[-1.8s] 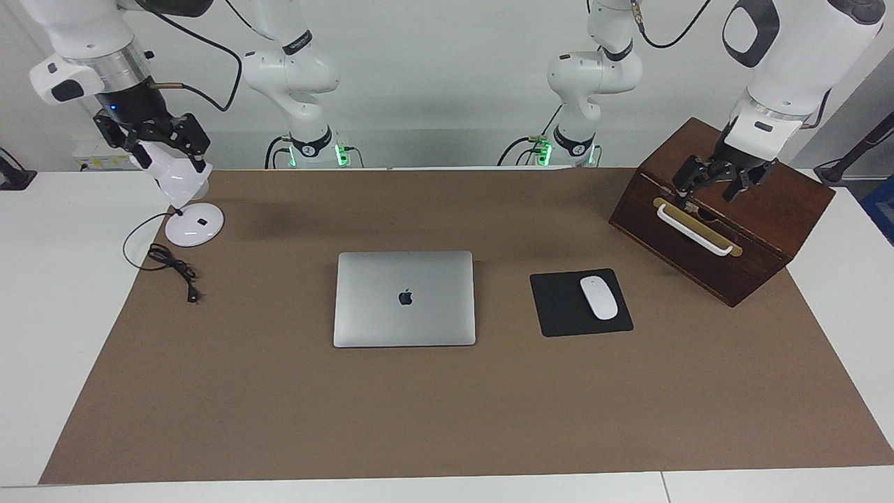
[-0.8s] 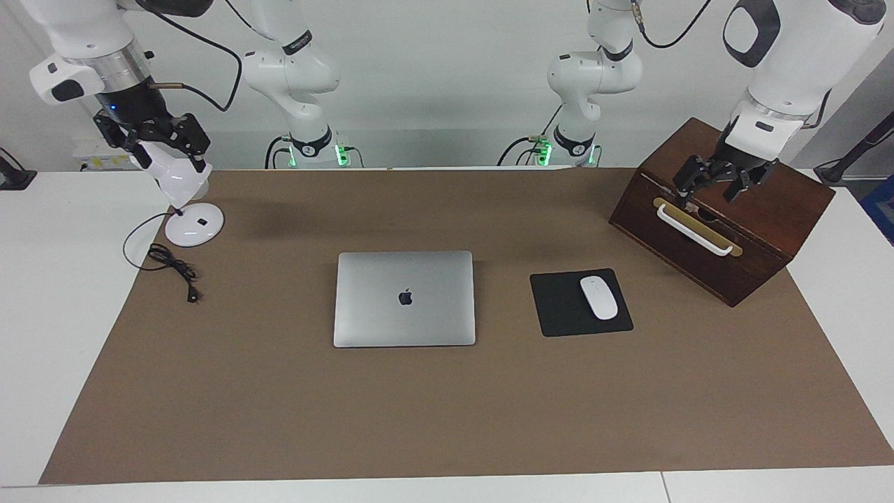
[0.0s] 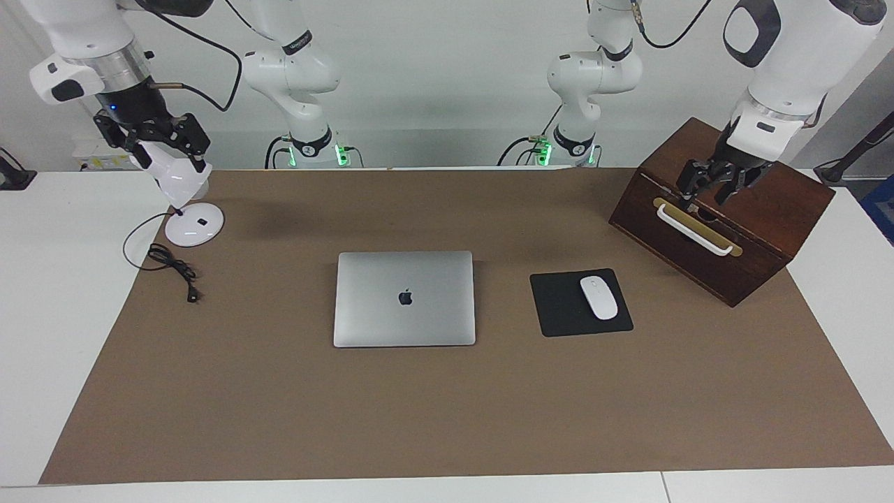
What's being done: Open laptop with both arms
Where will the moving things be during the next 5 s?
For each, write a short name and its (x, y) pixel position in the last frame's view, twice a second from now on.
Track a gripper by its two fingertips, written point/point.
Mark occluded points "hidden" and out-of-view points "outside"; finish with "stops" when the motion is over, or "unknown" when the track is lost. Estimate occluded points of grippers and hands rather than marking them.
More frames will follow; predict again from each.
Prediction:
robot's left gripper: (686, 203)/(722, 199) (700, 205)/(700, 204) (697, 210)/(697, 210) (667, 226)/(667, 225) (620, 233)/(620, 233) (568, 230)/(568, 231) (530, 232)/(530, 232) (496, 234)/(496, 234) (487, 241)/(487, 241) (484, 252)/(484, 252) (477, 262)/(478, 263)
robot's right gripper: (150, 165)/(200, 169) (150, 165)/(200, 169) (146, 161)/(196, 165) (135, 161)/(187, 163) (143, 203)/(189, 196) (222, 250)/(259, 238) (322, 247)/(343, 236) (368, 229)/(376, 225) (392, 220)/(398, 222) (394, 225)/(402, 230) (393, 229)/(402, 235)

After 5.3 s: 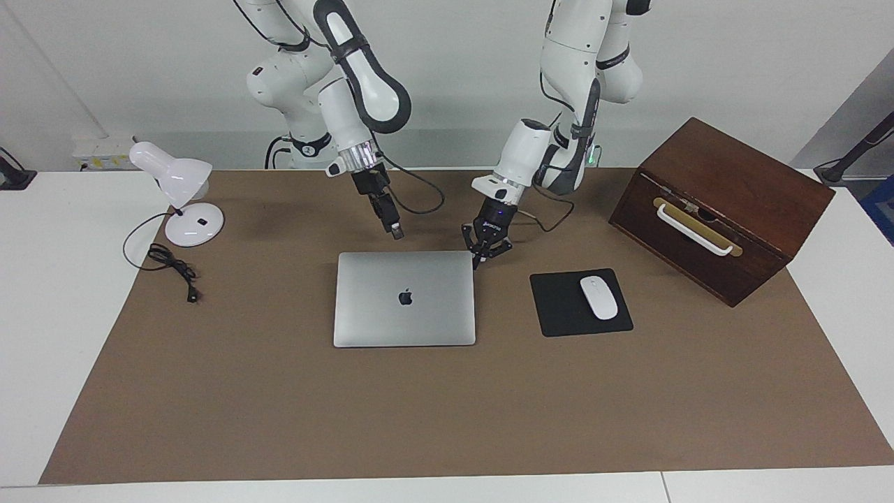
robot's right gripper: (391, 232)/(400, 238) (387, 240)/(395, 247) (383, 249)/(391, 257) (379, 256)/(386, 264) (378, 263)/(384, 270) (367, 277)/(371, 282) (358, 286)/(362, 290) (347, 301)/(353, 303) (328, 317)/(333, 316) (322, 327)/(329, 329) (319, 337)/(325, 339)

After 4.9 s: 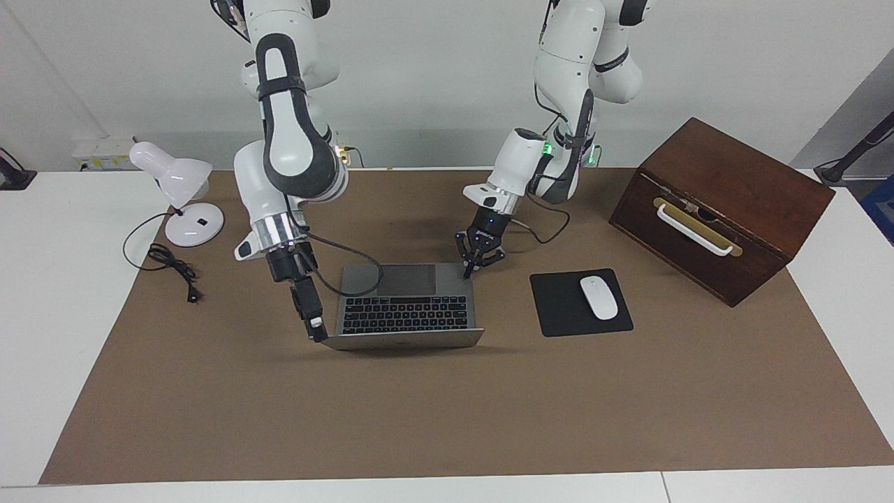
robot's left gripper: (466, 278)/(466, 278) (466, 278)/(466, 278) (466, 278)/(466, 278) (464, 278)/(464, 278) (464, 277)/(464, 277) (474, 276)/(474, 276) (496, 268)/(496, 268) (540, 255)/(541, 255) (610, 224)/(611, 224) (649, 208)/(682, 208) (673, 199)/(716, 197)
robot's right gripper: (317, 337)/(323, 339) (364, 318)/(370, 318) (427, 260)/(428, 245) (309, 269)/(329, 230) (152, 315)/(215, 293) (167, 251)/(230, 232) (194, 173)/(243, 166) (201, 137)/(244, 142) (173, 157)/(219, 160) (167, 162)/(213, 167) (170, 163)/(214, 170)

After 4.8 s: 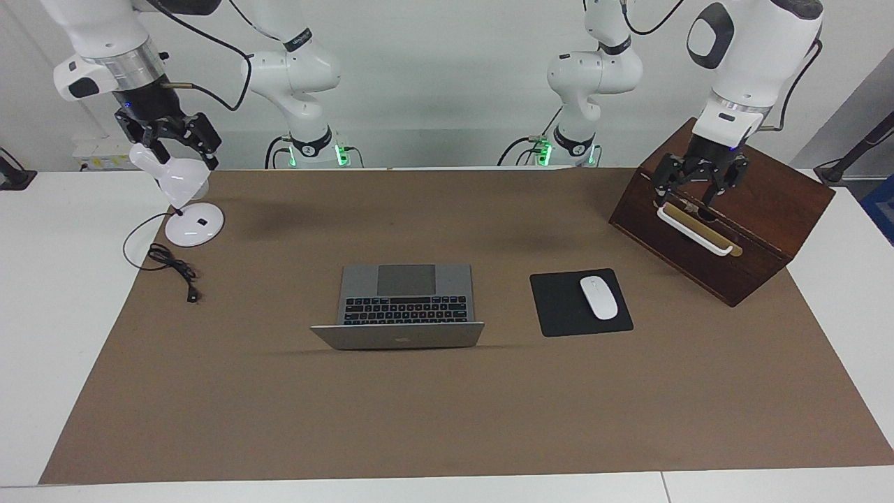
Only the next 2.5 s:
robot's left gripper: (665, 202)/(708, 201) (687, 187)/(731, 184) stops
robot's right gripper: (167, 161)/(212, 167) (178, 166)/(224, 172) (177, 167)/(222, 174) (187, 178)/(233, 185) (185, 195)/(231, 203) (171, 189)/(218, 197)

